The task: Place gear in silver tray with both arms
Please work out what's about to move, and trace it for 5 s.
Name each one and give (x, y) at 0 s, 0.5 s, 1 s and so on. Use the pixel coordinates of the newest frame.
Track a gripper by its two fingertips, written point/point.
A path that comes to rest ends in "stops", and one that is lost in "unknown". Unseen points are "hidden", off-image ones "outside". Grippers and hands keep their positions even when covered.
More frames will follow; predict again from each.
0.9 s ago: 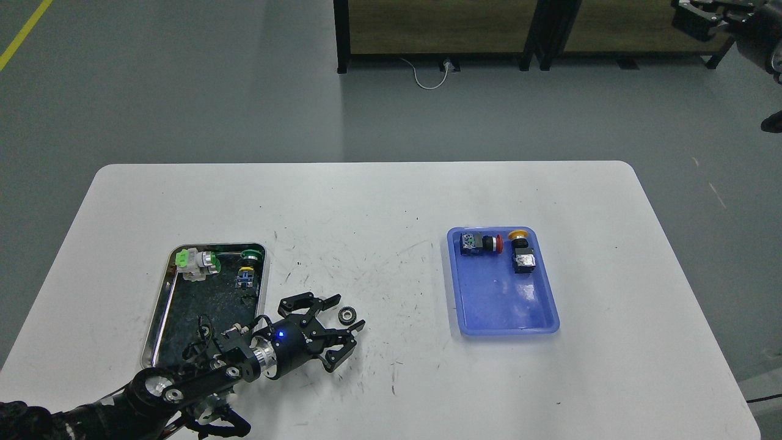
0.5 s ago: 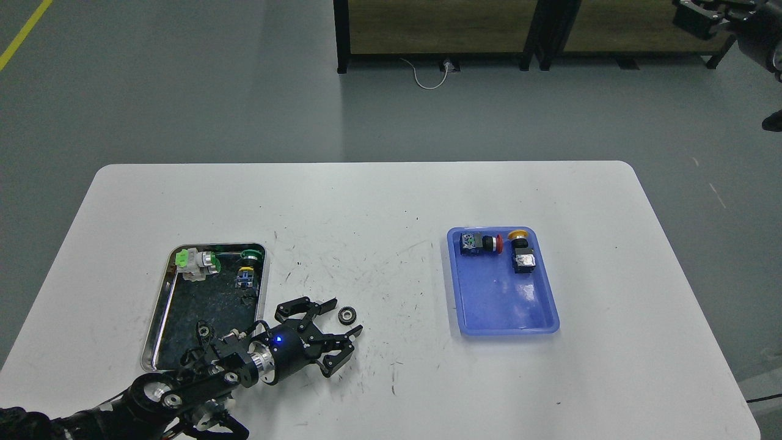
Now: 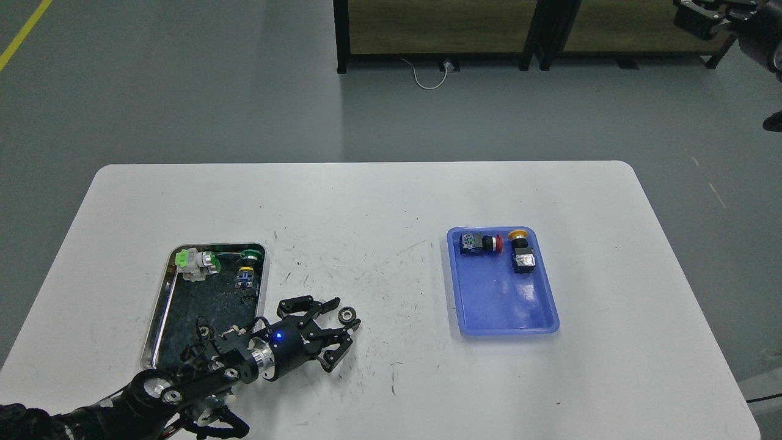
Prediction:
small black gear: (347, 315) (315, 293) (254, 262) (224, 283) (204, 299) (197, 286) (198, 288) (203, 294) (205, 298) stops
robot's left gripper: (353, 309)/(346, 323) (353, 311)/(349, 319) (258, 259)/(255, 269) (211, 285)/(207, 296) (210, 293)/(205, 311) (201, 270)/(196, 309) (201, 277)/(196, 311) (213, 292)/(210, 303) (203, 282)/(195, 320) (170, 221)/(169, 261) (125, 62)/(130, 115)
robot's right gripper: outside/(719, 9) outside/(720, 9) outside/(718, 7) outside/(706, 10) outside/(707, 3) outside outside outside outside outside outside

